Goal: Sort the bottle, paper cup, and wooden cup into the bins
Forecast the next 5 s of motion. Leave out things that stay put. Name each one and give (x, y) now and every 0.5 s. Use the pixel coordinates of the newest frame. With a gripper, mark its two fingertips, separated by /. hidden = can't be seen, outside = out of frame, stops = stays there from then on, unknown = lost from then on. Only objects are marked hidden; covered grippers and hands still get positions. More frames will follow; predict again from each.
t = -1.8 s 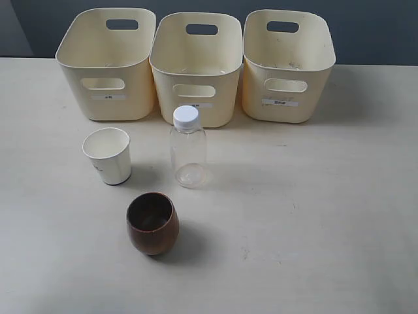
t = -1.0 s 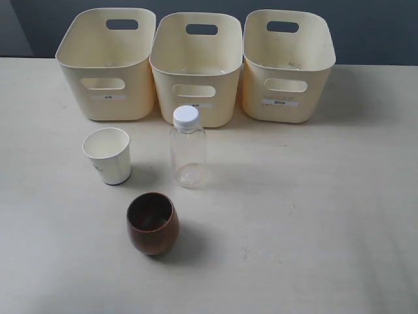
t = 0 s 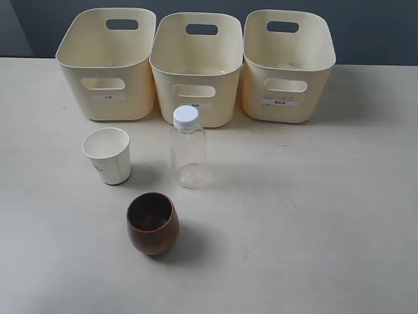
robot's right gripper: outside (408, 105)/outside (315, 63)/(329, 51) (210, 106)/(210, 106) (183, 95)/(183, 94) (166, 102)/(206, 77) (166, 113)/(202, 86) (159, 119)/(193, 96) (165, 117)/(200, 96) (168, 118)/(202, 100) (168, 118)/(202, 100)

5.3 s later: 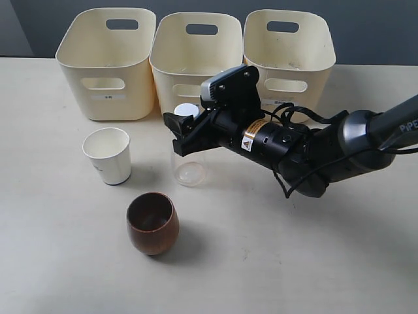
clear plastic bottle with white cap: (189, 145) (189, 145) (195, 142) (218, 80) (282, 26) (293, 16) (290, 17) (274, 47) (280, 54) hidden hidden
robot's right gripper: (168, 118)/(202, 100) (168, 118)/(202, 100) (176, 112)/(197, 102) (204, 35)/(231, 25) outside outside outside outside outside (171, 75)/(209, 66) (126, 99)/(165, 92)

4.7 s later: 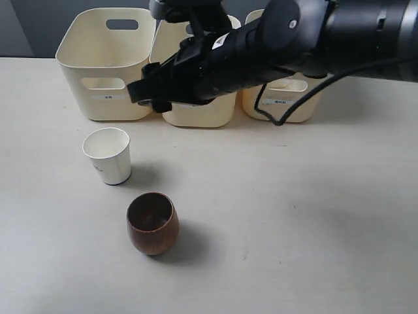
white paper cup: (108, 156) (108, 156) (108, 156) (108, 156) (108, 156) (108, 156) (108, 157) (109, 158) (105, 120) (156, 47) (188, 22)
robot's right gripper: (139, 96)/(178, 86) (119, 98)/(158, 93) (116, 117)/(153, 114) (106, 131)/(142, 127) (108, 140)/(144, 138) (109, 141)/(145, 139) (119, 140)/(136, 139) (126, 142)/(128, 141) (122, 106)/(124, 106) (173, 24)/(175, 24) (209, 10)/(210, 10)

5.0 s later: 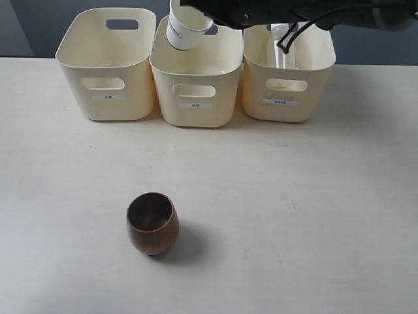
white paper cup: (188, 22) (192, 35) (212, 73) (197, 70) (185, 68) stops
robot's right gripper: (209, 10)/(210, 10) (211, 27)/(213, 27) (196, 35)/(223, 36) (185, 51)/(213, 52) (184, 99)/(211, 99) (165, 156)/(193, 148) (176, 177)/(203, 171) (152, 193)/(181, 183) (148, 196)/(177, 186) (150, 205)/(179, 194) (149, 205)/(178, 196)

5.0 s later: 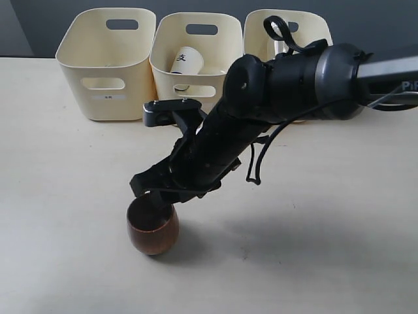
brown wooden cup: (153, 224) (153, 224) (153, 224) (146, 226) (124, 177) (87, 82) (64, 4) (97, 21) (110, 55) (130, 65) (125, 69)
robot's right gripper: (149, 205)/(178, 196) (148, 206)/(177, 196) (150, 216)/(179, 207) (164, 212)/(168, 211) (149, 176)/(153, 175) (95, 27)/(99, 27) outside (120, 24)/(124, 24) (113, 22)/(132, 20) (116, 31)/(127, 30) (117, 30)/(117, 30)

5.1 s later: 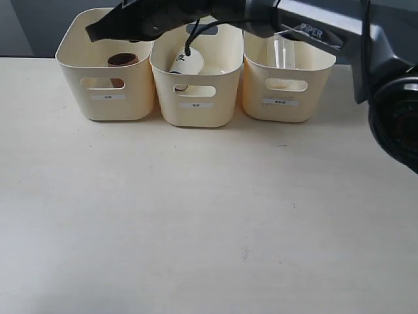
robot's right gripper: (120, 29)/(120, 29) (184, 37)/(184, 37) outside outside outside outside outside outside outside outside outside

